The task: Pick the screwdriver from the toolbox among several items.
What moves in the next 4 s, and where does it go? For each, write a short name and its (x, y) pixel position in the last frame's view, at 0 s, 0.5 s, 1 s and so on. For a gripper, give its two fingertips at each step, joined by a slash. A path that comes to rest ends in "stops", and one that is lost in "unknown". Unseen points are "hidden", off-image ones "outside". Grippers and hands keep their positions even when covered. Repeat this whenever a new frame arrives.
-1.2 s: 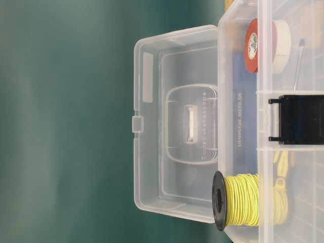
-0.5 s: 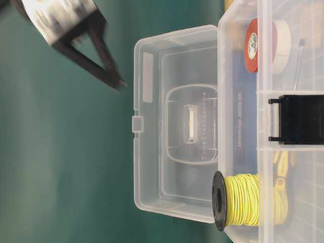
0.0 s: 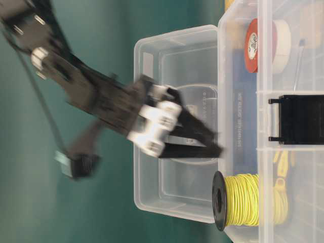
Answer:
yellow and black screwdriver: (289, 129) (289, 129) (223, 117) (219, 120) (316, 146) hidden hidden hidden hidden
black robot gripper: (222, 152)/(217, 136) (292, 163)/(287, 148) (221, 146)/(221, 135) (217, 150)/(219, 139) (320, 186)/(319, 170) outside outside (151, 97)/(153, 93) outside

